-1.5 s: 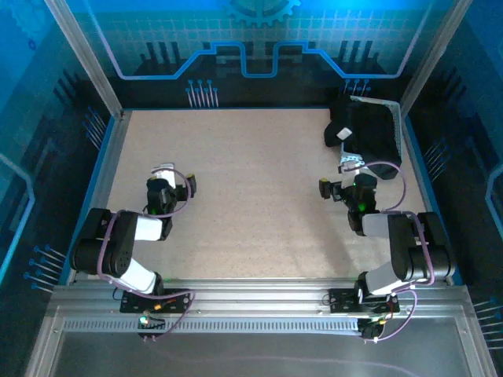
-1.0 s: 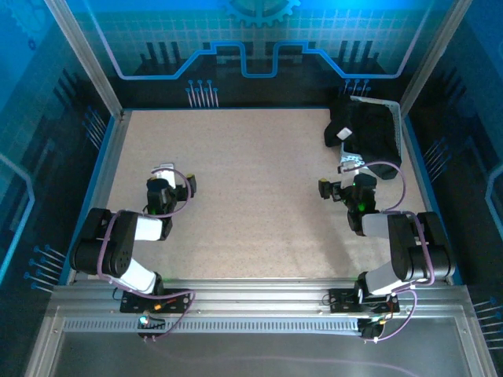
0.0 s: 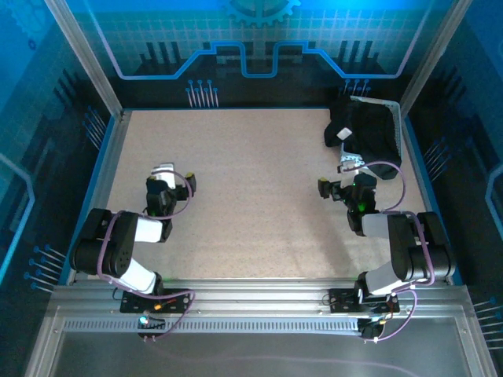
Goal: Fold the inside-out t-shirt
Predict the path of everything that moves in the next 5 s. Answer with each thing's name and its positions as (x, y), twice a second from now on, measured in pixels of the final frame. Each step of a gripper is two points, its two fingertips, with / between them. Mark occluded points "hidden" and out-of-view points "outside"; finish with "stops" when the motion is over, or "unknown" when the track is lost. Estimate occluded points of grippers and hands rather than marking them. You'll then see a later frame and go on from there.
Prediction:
robot's left gripper: (161, 176)/(188, 175) (163, 165)/(193, 165) (159, 164)/(184, 152) (178, 176)/(202, 167) (182, 177)/(206, 168) stops
robot's right gripper: (323, 179)/(349, 174) (319, 175)/(347, 167) (353, 143)/(377, 150) (341, 127)/(363, 135) (336, 128)/(356, 135) (340, 128)/(348, 130) (341, 125)/(350, 127) (343, 127)/(347, 128) (340, 126)/(350, 128) (342, 130)/(346, 131) (350, 119)/(350, 119)

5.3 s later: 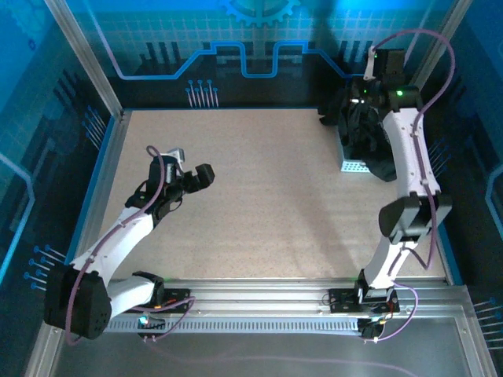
black t-shirt: (364, 132) (340, 106) (300, 137) (283, 160) (276, 178) (272, 187) (266, 192) (264, 194) (262, 185) (253, 144) (235, 117)
light blue plastic basket: (369, 137) (359, 145) (358, 148) (345, 156) (340, 159) stops
robot's left gripper: (185, 179)/(209, 171) (192, 172)/(216, 165) (195, 167)/(218, 163) (186, 161)/(207, 165) (220, 150)/(240, 159) (244, 150)/(246, 151) (221, 168)/(222, 168) (206, 175)/(207, 175) (203, 172)/(204, 172) (182, 98)/(183, 97) (125, 52)/(126, 52)
robot's right gripper: (358, 87)/(359, 87) (370, 15)/(371, 15) (298, 59)/(298, 59) (258, 84)/(259, 83) (257, 112)/(258, 111) (262, 125)/(262, 124) (266, 162)/(281, 150) (265, 197)/(280, 186) (273, 198)/(273, 197) (316, 98)/(317, 98) (347, 58)/(348, 57)

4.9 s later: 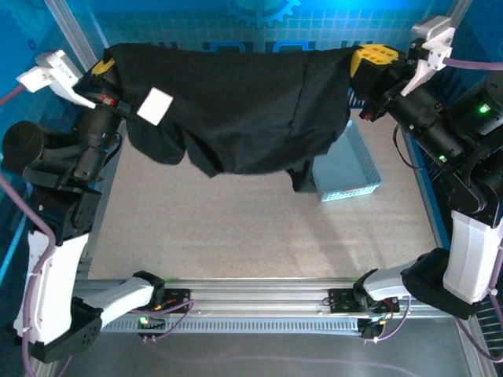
black t-shirt: (235, 106) (237, 162) (238, 206) (237, 206) (236, 205) (240, 207) (245, 209) (248, 210) (249, 208) (246, 199) (236, 173)
robot's left gripper: (127, 49)/(127, 49) (188, 106)/(189, 106) (204, 160)/(204, 160) (207, 158)/(208, 158) (207, 157)/(207, 157) (206, 149)/(206, 149) (200, 174)/(221, 170) (220, 199)/(239, 201) (229, 198)/(230, 199) (184, 164)/(184, 164) (140, 130)/(141, 130)
robot's right gripper: (356, 52)/(357, 51) (290, 148)/(291, 148) (293, 176)/(307, 171) (259, 208)/(271, 198) (266, 188)/(277, 182) (278, 177)/(279, 177) (295, 177)/(296, 177) (296, 177)/(297, 177) (298, 177)/(299, 177) (307, 166)/(308, 166) (315, 137)/(315, 136)

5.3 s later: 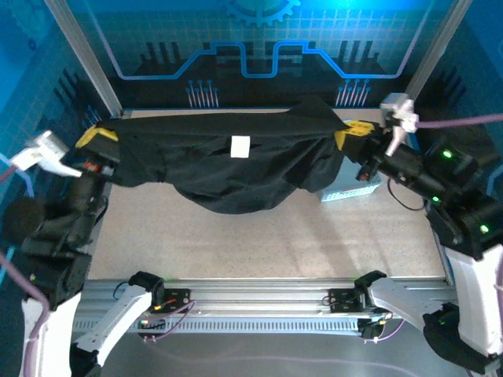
black t-shirt: (229, 153) (234, 185) (237, 222) (238, 229) (238, 229) (234, 197) (225, 175) (226, 189) (229, 212) (230, 208) (235, 195)
robot's left gripper: (105, 122)/(105, 122) (127, 110)/(128, 109) (183, 165)/(183, 165) (181, 162)/(182, 162) (180, 162)/(180, 161) (150, 139)/(151, 139) (102, 128)/(102, 128) (135, 146)/(135, 146) (136, 119)/(136, 119) (186, 134)/(186, 133) (187, 119)/(191, 117)
robot's right gripper: (338, 128)/(339, 127) (319, 125)/(320, 124) (284, 190)/(288, 188) (280, 187)/(293, 182) (286, 194)/(287, 194) (306, 158)/(307, 158) (334, 145)/(334, 144) (327, 176)/(327, 176) (314, 155)/(314, 155) (286, 158)/(287, 158) (283, 130)/(286, 129)

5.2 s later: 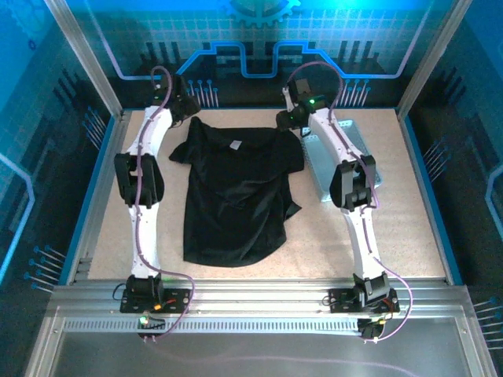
black t-shirt: (237, 190) (237, 190) (237, 190) (238, 189) (239, 183) (240, 177) stops
robot's left gripper: (177, 118)/(193, 109) (177, 155)/(205, 146) (219, 233)/(247, 242) (230, 254)/(248, 260) (244, 246)/(245, 246) (250, 202)/(250, 202) (246, 185)/(247, 185) (247, 184)/(247, 184) (244, 184)/(245, 184) (236, 182)/(236, 183) (240, 186)/(240, 186)
robot's right gripper: (282, 125)/(297, 122) (293, 144)/(316, 137) (299, 205)/(323, 199) (295, 215)/(319, 208) (291, 226)/(314, 217) (258, 247)/(271, 238) (241, 253)/(253, 242) (239, 230)/(251, 223) (249, 212)/(261, 206) (250, 218)/(262, 206) (251, 214)/(265, 202)

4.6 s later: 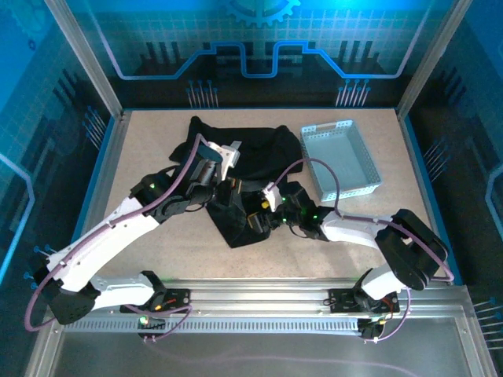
black t-shirt: (240, 176) (240, 176) (242, 175) (241, 174) (244, 170) (246, 173) (236, 182) (224, 187) (226, 179) (231, 172) (235, 168)
robot's left gripper: (237, 183)/(237, 184) (242, 184)/(242, 184) (253, 168)/(253, 168) (260, 163)/(261, 163) (268, 153)/(268, 153) (234, 138)/(234, 138) (266, 140)/(267, 140) (278, 145)/(279, 145) (304, 164)/(304, 164) (290, 164)/(290, 164) (310, 164)/(311, 165)
robot's right gripper: (251, 217)/(263, 206) (246, 216)/(261, 205) (242, 213)/(259, 203) (232, 190)/(249, 183) (232, 161)/(252, 160) (246, 178)/(266, 175) (215, 173)/(235, 167) (198, 193)/(218, 182) (204, 171)/(226, 167) (201, 182)/(221, 182) (197, 171)/(216, 175)

